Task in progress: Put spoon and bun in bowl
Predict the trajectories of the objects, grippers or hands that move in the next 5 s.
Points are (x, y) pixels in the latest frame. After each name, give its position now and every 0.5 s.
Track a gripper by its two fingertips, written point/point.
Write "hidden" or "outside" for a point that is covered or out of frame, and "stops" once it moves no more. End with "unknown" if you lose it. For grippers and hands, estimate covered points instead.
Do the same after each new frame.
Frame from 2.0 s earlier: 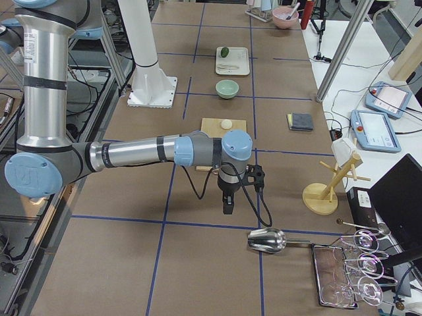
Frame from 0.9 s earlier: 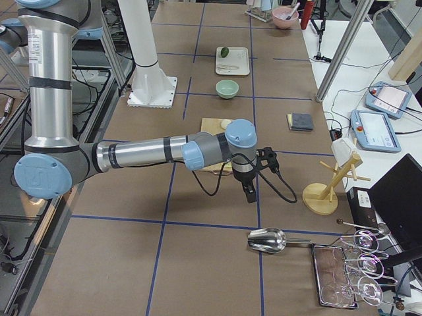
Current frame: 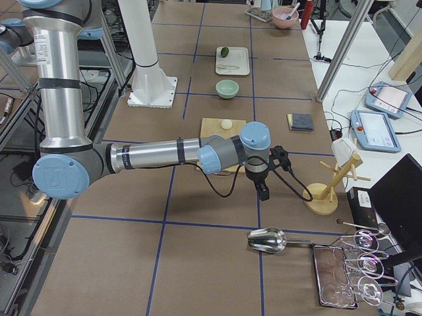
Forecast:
white spoon: (228, 66) (228, 66) (228, 66) (228, 66) (228, 66) (228, 66) (228, 66) (230, 70) (233, 74) (233, 82) (233, 86)
left gripper: outside outside outside (235, 65)/(235, 63) (234, 67)/(234, 64) (234, 68)/(234, 65) (234, 68)/(234, 66) (238, 71)/(238, 70) (241, 75)/(241, 73) (240, 81)/(240, 79) (240, 75)/(240, 73)
right gripper: (264, 200)/(264, 196) (262, 201)/(262, 196) (260, 201)/(260, 196) (258, 201)/(258, 197) (258, 202)/(258, 197) (258, 202)/(258, 197) (258, 202)/(258, 197) (258, 202)/(258, 197) (258, 201)/(258, 197) (258, 201)/(258, 196) (258, 193)/(258, 189)

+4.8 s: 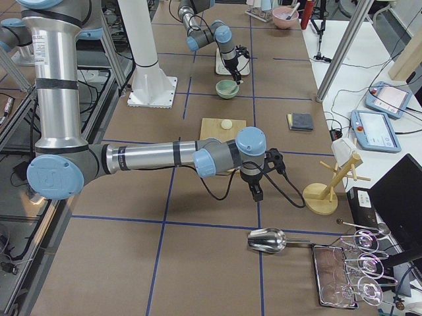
round white bun: (226, 124) hidden hidden (226, 124) (226, 124) (226, 123) (227, 116) (228, 109) (229, 101) (229, 90) (227, 85)
left gripper: (239, 84)/(239, 83) (242, 60)/(242, 58) (244, 43)/(244, 40) outside outside outside outside outside outside outside outside
right gripper: (258, 201)/(258, 196) (258, 182)/(258, 178) (256, 159)/(256, 155) (248, 127)/(248, 124) (240, 125)/(240, 122) (232, 123)/(232, 119) (231, 115)/(231, 112) (231, 108)/(231, 105) (230, 100)/(230, 98) (229, 89)/(229, 86) (230, 83)/(229, 80)

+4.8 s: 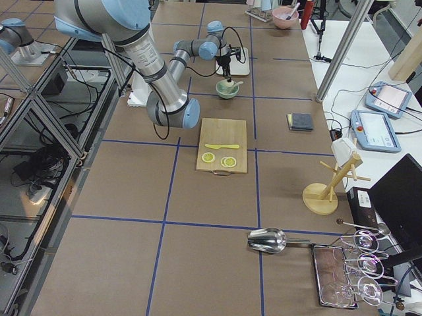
round white bun: (228, 84) (224, 87) (222, 90) stops
right gripper: (229, 82)/(229, 80) (231, 83)/(230, 81) (236, 95)/(236, 92) (251, 138)/(254, 134) (258, 177)/(262, 173) (234, 209)/(236, 204) (226, 218)/(227, 214) (223, 222)/(224, 217) stops

